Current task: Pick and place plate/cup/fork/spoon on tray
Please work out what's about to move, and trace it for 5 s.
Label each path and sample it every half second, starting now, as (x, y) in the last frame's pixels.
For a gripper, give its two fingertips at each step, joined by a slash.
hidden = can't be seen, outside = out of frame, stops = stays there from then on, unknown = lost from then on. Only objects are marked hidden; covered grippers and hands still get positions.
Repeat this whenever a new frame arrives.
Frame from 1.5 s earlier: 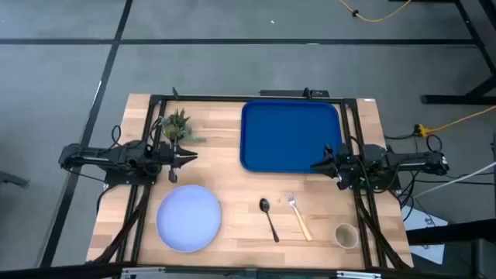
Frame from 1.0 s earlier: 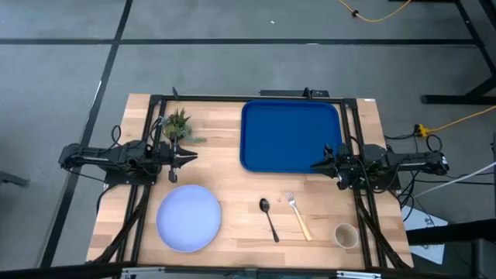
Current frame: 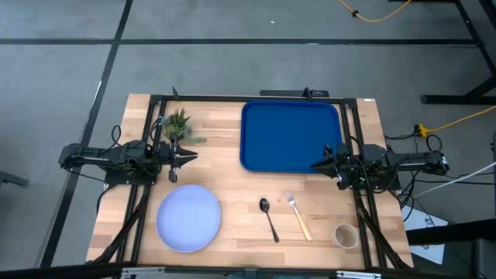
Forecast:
robot's left gripper: (198, 154)/(198, 156) (197, 150)/(197, 152) (197, 160)/(197, 162) (198, 162)/(197, 164) (198, 162)/(197, 164) (198, 163)/(197, 165) (198, 163)/(197, 165) (188, 155)/(188, 157) (209, 150)/(209, 152) (205, 187)/(205, 188) (202, 190)/(202, 191)

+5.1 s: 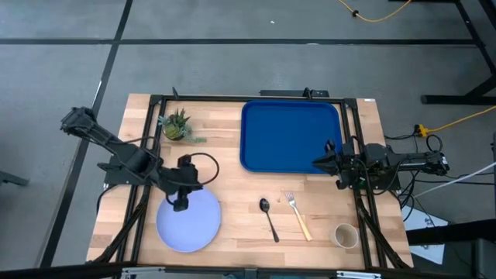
lavender plate: (188, 218) (188, 218) (188, 218) (188, 218) (188, 218) (188, 218) (188, 218) (188, 218) (189, 217) (190, 216) (195, 209)
robot's left gripper: (204, 187)/(204, 188) (212, 180)/(212, 184) (214, 178)/(213, 185) (221, 176)/(220, 183) (220, 177)/(219, 183) (216, 178)/(214, 184) (213, 178)/(211, 184) (217, 182)/(216, 189) (209, 187)/(207, 193) (205, 184)/(204, 190) (210, 178)/(209, 184)

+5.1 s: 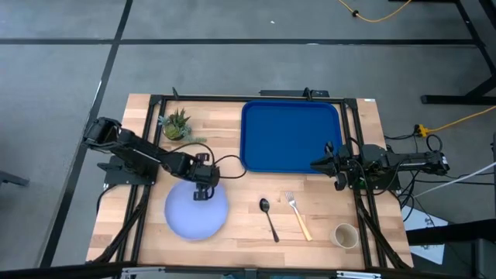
lavender plate: (196, 208) (217, 208) (239, 191) (260, 168) (278, 149) (283, 145) (288, 141) (292, 138) (291, 143) stops
robot's left gripper: (212, 176)/(212, 181) (223, 176)/(223, 176) (232, 156)/(232, 156) (247, 119)/(247, 119) (271, 120)/(271, 120) (279, 110)/(279, 110) (283, 108)/(283, 108) (280, 108)/(281, 108) (282, 116)/(283, 118) (286, 115)/(287, 118) (265, 132)/(266, 136)

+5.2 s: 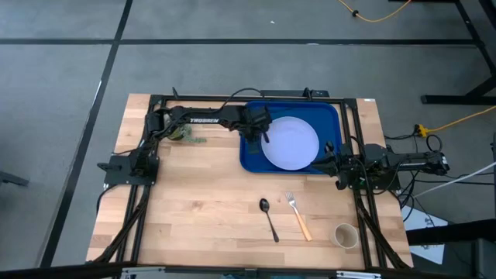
robot's left gripper: (256, 134)/(257, 138) (261, 140)/(262, 143) (263, 140)/(264, 144) (257, 154)/(258, 158) (240, 148)/(240, 151) (222, 149)/(222, 153) (218, 150)/(218, 154) (219, 150)/(219, 153) (219, 150)/(219, 153) (219, 149)/(219, 153) (214, 160)/(214, 163)
robot's right gripper: (312, 166)/(311, 163) (312, 166)/(311, 163) (312, 166)/(311, 163) (312, 175)/(311, 172) (307, 167)/(307, 163) (301, 169)/(301, 166) (301, 178)/(301, 175) (298, 171)/(299, 168) (296, 168)/(297, 166) (321, 197)/(320, 195) (342, 204)/(342, 201)

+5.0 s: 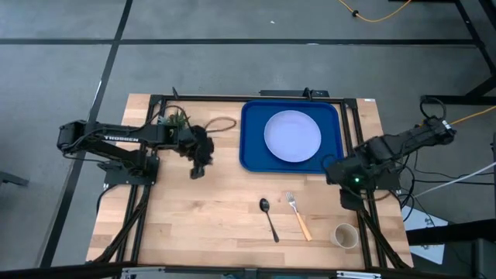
robot's left gripper: (214, 160)/(214, 163) (211, 158)/(211, 161) (202, 152)/(202, 156) stops
robot's right gripper: (342, 204)/(342, 201) (351, 211)/(351, 207) (347, 207)/(347, 204) (345, 206)/(345, 203) (344, 205)/(344, 202) (344, 206)/(344, 202) (342, 205)/(342, 202) (340, 203)/(340, 200) (341, 204)/(341, 200) (346, 197)/(346, 194) (345, 217)/(344, 213)

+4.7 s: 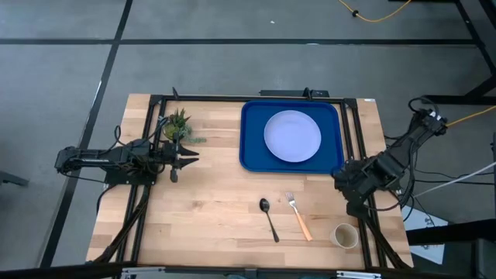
beige cup: (345, 236) (345, 236) (345, 236) (345, 236) (345, 236) (345, 236) (343, 234) (342, 207) (340, 163) (338, 119) (337, 109)
robot's right gripper: (346, 201)/(346, 198) (346, 221)/(345, 218) (340, 228)/(339, 224) (343, 224)/(343, 221) (345, 226)/(344, 222) (343, 228)/(342, 225) (338, 226)/(337, 223) (338, 216)/(338, 216) (329, 163)/(329, 163) (346, 109)/(346, 109) (344, 102)/(344, 102)

